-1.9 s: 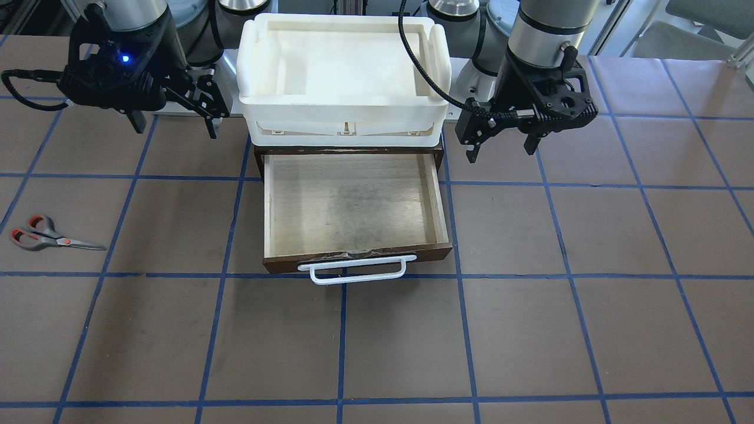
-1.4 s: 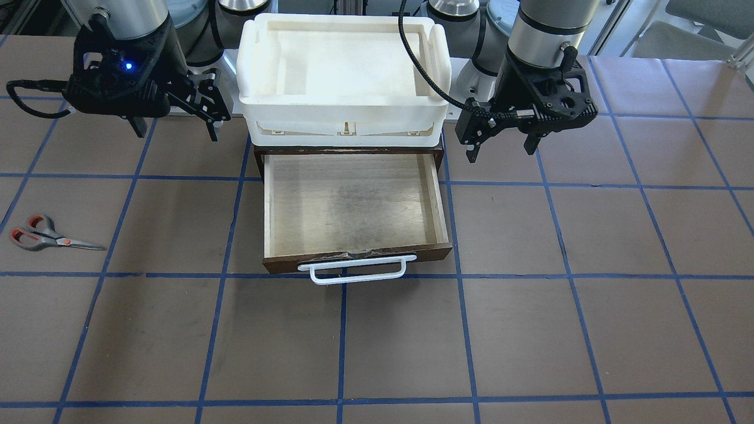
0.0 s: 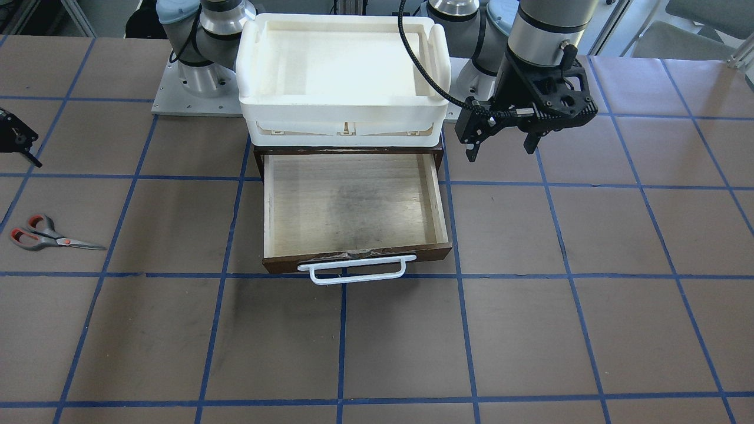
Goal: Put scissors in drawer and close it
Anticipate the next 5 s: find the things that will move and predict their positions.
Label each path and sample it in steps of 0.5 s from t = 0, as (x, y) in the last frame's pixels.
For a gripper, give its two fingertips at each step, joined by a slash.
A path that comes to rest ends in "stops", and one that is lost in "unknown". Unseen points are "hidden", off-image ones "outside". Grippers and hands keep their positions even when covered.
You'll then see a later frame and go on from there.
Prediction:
orange-handled scissors: (51, 238) (51, 238) (51, 238) (51, 238) (50, 238) (50, 238) (49, 238) (36, 236) (46, 231) (130, 224) (243, 212)
robot's right gripper: (38, 166)/outside (33, 192)/(4, 233) (56, 205)/(34, 243) (68, 214)/(45, 251) (70, 220)/(47, 256) (65, 226)/(46, 254) (62, 234)/(54, 247) (49, 236)/(40, 248) (28, 225)/(18, 240) (113, 213)/(102, 228) (251, 208)/(245, 223)

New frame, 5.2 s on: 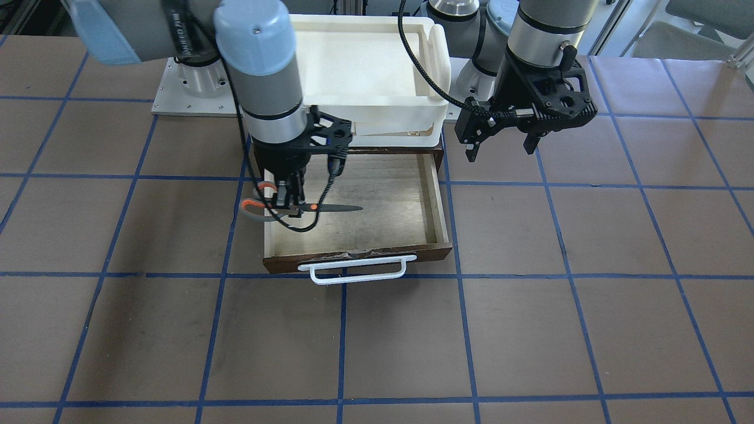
orange-handled scissors: (295, 206) (327, 199) (357, 194) (355, 200) (353, 207) stops
robot's left gripper: (526, 152)/(473, 160) (527, 152)/(474, 160) (527, 152)/(474, 160) (527, 152)/(474, 160) (527, 152)/(473, 160) (525, 168)/(472, 178) (469, 235)/(417, 246) (409, 295)/(356, 305) (400, 322)/(351, 330) (397, 317)/(352, 324) (388, 302)/(344, 307)
robot's right gripper: (296, 201)/(292, 215) (354, 183)/(355, 197) (364, 187)/(366, 200) (362, 192)/(363, 205) (349, 191)/(347, 224) (265, 174)/(242, 221) (145, 155)/(101, 192) (167, 124)/(104, 149) (212, 80)/(147, 89) (217, 77)/(151, 77) (216, 82)/(149, 82)

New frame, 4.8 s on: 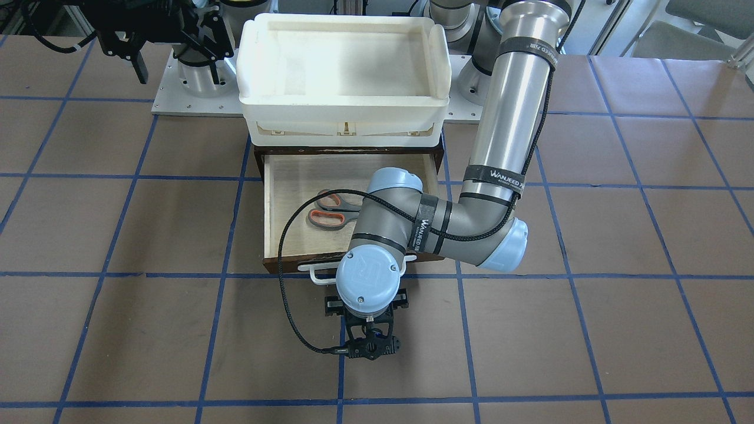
orange-handled scissors: (352, 211) (351, 206) (350, 200) (348, 188) (348, 181) hidden hidden hidden hidden hidden hidden
wooden drawer with white handle: (355, 213) (353, 208) (352, 203) (351, 191) (350, 177) (349, 163) (349, 153) stops
robot's left gripper: (391, 309)/(347, 314) (386, 296)/(343, 301) (383, 284)/(338, 289) (381, 266)/(334, 270) (375, 240)/(329, 242) (383, 199)/(339, 201) (384, 182)/(340, 185) (387, 208)/(340, 210) (411, 208)/(359, 213) (446, 135)/(389, 142) (495, 88)/(436, 100)
robot's right gripper: (216, 81)/(150, 80) (216, 82)/(149, 82) (222, 80)/(156, 82) (221, 78)/(155, 80) (221, 80)/(154, 82) (221, 79)/(154, 81) (218, 77)/(151, 78) (218, 76)/(151, 77) (214, 68)/(146, 69) (212, 62)/(144, 62) (210, 52)/(141, 52)

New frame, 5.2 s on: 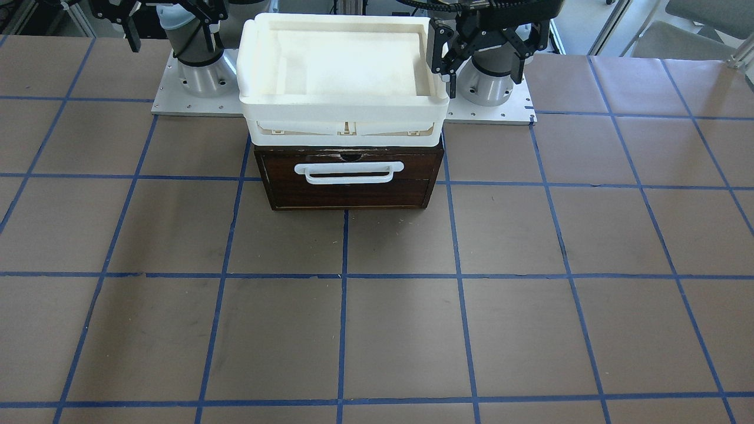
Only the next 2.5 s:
robot's left gripper: (515, 85)/(455, 98) (549, 99)/(489, 103) (556, 102)/(495, 104) (542, 120)/(480, 122) (543, 131)/(480, 131) (549, 128)/(481, 127)

